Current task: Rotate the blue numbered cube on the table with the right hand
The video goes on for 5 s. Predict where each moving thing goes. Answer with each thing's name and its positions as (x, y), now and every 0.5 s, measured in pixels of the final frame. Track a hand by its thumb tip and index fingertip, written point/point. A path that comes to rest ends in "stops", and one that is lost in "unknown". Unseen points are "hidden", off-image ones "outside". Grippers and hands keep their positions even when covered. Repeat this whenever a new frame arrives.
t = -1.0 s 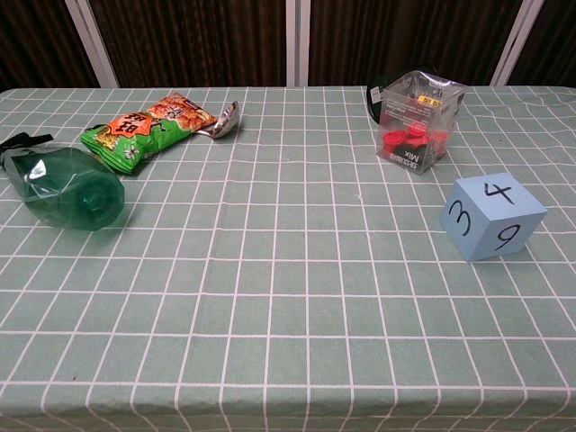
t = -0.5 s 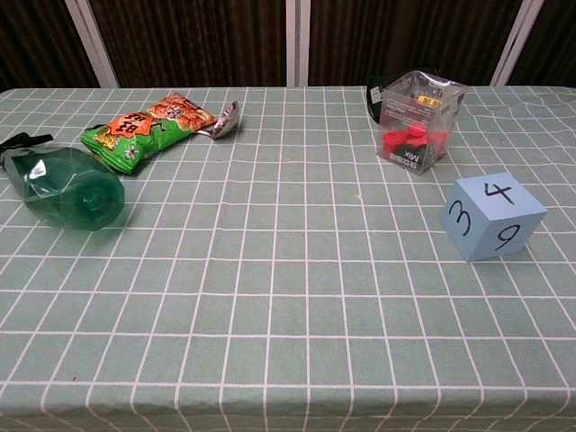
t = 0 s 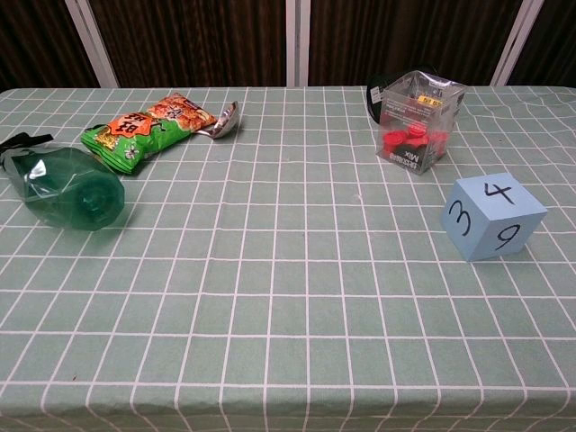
blue numbered cube: (492, 217) (492, 217) (492, 217) (490, 216) (485, 214) (470, 211) (456, 210) (450, 211) (443, 214) (438, 221) (445, 228)
black and silver robot hand: outside outside outside outside (574, 193)/(501, 174) (552, 189)/(473, 168) (519, 175)/(437, 165) (504, 175)/(416, 171) (499, 186)/(404, 183) (502, 195)/(402, 195) (511, 202)/(411, 214)

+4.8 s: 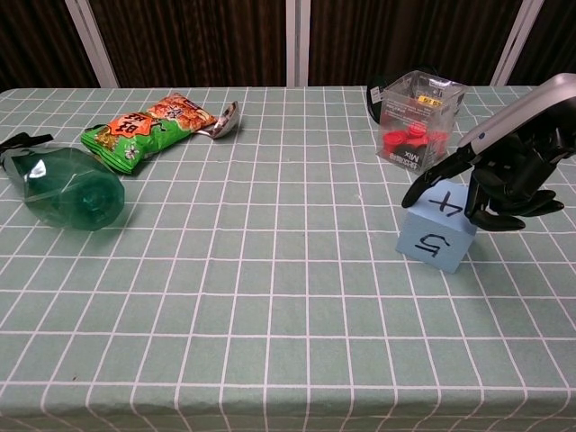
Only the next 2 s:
blue numbered cube: (440, 226) (452, 231) stops
black and silver robot hand: (507, 199)/(405, 204) (517, 207)/(421, 229) (513, 184)/(411, 193) outside outside

